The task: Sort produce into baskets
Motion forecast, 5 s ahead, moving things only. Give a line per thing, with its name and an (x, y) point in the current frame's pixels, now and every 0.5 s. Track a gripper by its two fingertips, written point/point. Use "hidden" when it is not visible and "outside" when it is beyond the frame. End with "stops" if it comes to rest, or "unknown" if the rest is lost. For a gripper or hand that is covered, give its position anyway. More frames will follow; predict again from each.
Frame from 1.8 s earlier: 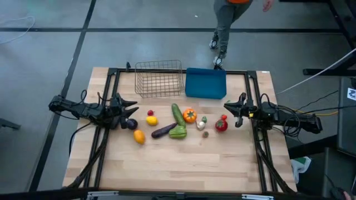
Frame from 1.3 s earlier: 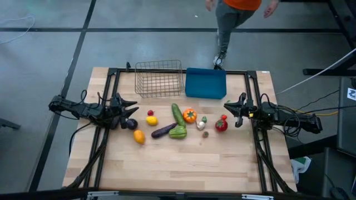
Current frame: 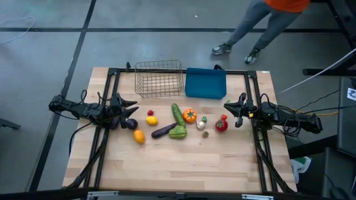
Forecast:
yellow lemon: (152, 121) (152, 121) (152, 121) (152, 121) (152, 121) (152, 121) (152, 121) (154, 121) (158, 121) (190, 98) (207, 81)
robot's left gripper: (137, 103)/(139, 107) (137, 100)/(139, 108) (137, 99)/(139, 107) (143, 100)/(147, 109) (155, 111)/(156, 121) (155, 114)/(156, 123) (152, 116)/(153, 125) (151, 118)/(151, 126) (159, 117)/(158, 124) (190, 95)/(191, 103) (206, 78)/(209, 86)

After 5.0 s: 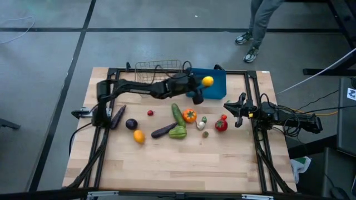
yellow lemon: (207, 81) (203, 83) (198, 83) (194, 77) hidden (192, 77) stops
robot's left gripper: (206, 78)/(209, 86) (202, 79)/(205, 86) (201, 77)/(205, 86) (202, 77)/(207, 87) (198, 78)/(202, 87) (189, 83)/(192, 93) (187, 88)/(190, 98) stops
robot's right gripper: (224, 106)/(224, 105) (224, 106)/(224, 105) (224, 106)/(224, 105) (225, 106)/(225, 103) (227, 116)/(225, 106) (223, 118)/(222, 109) (217, 125)/(218, 116) (216, 128)/(217, 119) (218, 130)/(220, 122) (219, 130)/(221, 121) (224, 128)/(225, 119)

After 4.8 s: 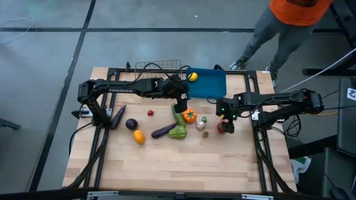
red tomato: (222, 127) (223, 128) (223, 128) (223, 129) (224, 131) (222, 132) (219, 131) (212, 118) (208, 99) (211, 87) (213, 81)
robot's left gripper: (187, 88)/(190, 98) (185, 89)/(188, 99) (185, 89)/(188, 99) (185, 89)/(188, 99) (185, 89)/(188, 99) (185, 89)/(188, 99) (185, 89)/(188, 99) (184, 84)/(187, 95) (181, 80)/(184, 91) (180, 82)/(183, 93) (182, 87)/(184, 98)
robot's right gripper: (222, 128)/(224, 119) (225, 128)/(227, 119) (225, 128)/(227, 120) (225, 129)/(227, 121) (226, 136)/(227, 127) (223, 137)/(224, 129) (222, 136)/(222, 128) (214, 126)/(215, 118) (210, 95)/(212, 87) (211, 86)/(216, 79) (213, 85)/(217, 80)

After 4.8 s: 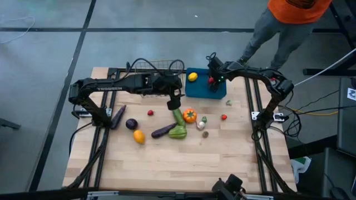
purple eggplant: (164, 131) (164, 131) (164, 131) (164, 131) (163, 130) (162, 129) hidden hidden hidden (161, 77) (161, 80)
robot's left gripper: (181, 84)/(184, 95) (183, 92)/(185, 103) (169, 108)/(172, 119) (163, 120)/(166, 131) (162, 124)/(165, 134) (162, 125)/(163, 134) (161, 126)/(162, 132) (164, 116)/(164, 122) (161, 82)/(164, 87) (159, 73)/(162, 77) (160, 78)/(163, 83)
robot's right gripper: (213, 86)/(217, 80) (213, 85)/(217, 79) (213, 85)/(218, 79) (213, 87)/(219, 78) (215, 83)/(222, 74) (213, 88)/(218, 78) (210, 107)/(212, 96) (209, 116)/(210, 103) (205, 117)/(206, 105) (202, 119)/(203, 107) (201, 119)/(203, 108)

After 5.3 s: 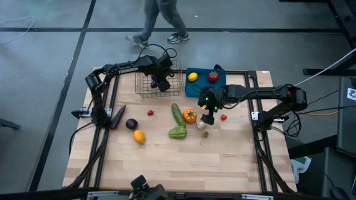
purple eggplant: (161, 80) (165, 85) stops
white garlic bulb: (201, 125) (201, 125) (201, 125) hidden hidden hidden hidden (177, 82) stops
robot's left gripper: (159, 78)/(162, 83) (157, 78)/(162, 86) (157, 78)/(162, 86) (157, 78)/(162, 86) (158, 77)/(163, 84) (157, 69)/(162, 77) (152, 80)/(157, 88) (157, 93)/(161, 102) (157, 101)/(160, 111) (142, 110)/(146, 119) (132, 115)/(133, 126)
robot's right gripper: (201, 119)/(204, 108) (202, 122)/(205, 111) (201, 127)/(204, 115) (200, 130)/(202, 118) (200, 127)/(201, 121) (199, 124)/(199, 118) (184, 106)/(185, 100) (178, 88)/(180, 83) (175, 87)/(178, 80) (175, 89)/(179, 78) (175, 90)/(180, 79)

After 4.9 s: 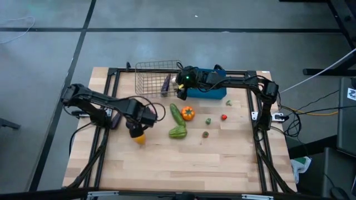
dark purple round onion: (131, 124) hidden hidden hidden hidden hidden hidden hidden hidden hidden (158, 85)
robot's left gripper: (133, 114)/(135, 124) (132, 119)/(130, 129) (133, 121)/(131, 130) (133, 121)/(130, 130) (132, 122)/(130, 130) (132, 122)/(131, 130) (138, 116)/(138, 124) (159, 94)/(160, 103) (158, 78)/(162, 86) (153, 76)/(158, 83) (152, 74)/(159, 84)
robot's right gripper: (175, 90)/(179, 79) (176, 90)/(180, 79) (176, 90)/(180, 79) (176, 90)/(180, 79) (176, 89)/(180, 78) (185, 86)/(189, 74) (199, 92)/(203, 79) (199, 92)/(203, 80) (199, 92)/(203, 80) (198, 94)/(202, 82) (197, 104)/(198, 92)

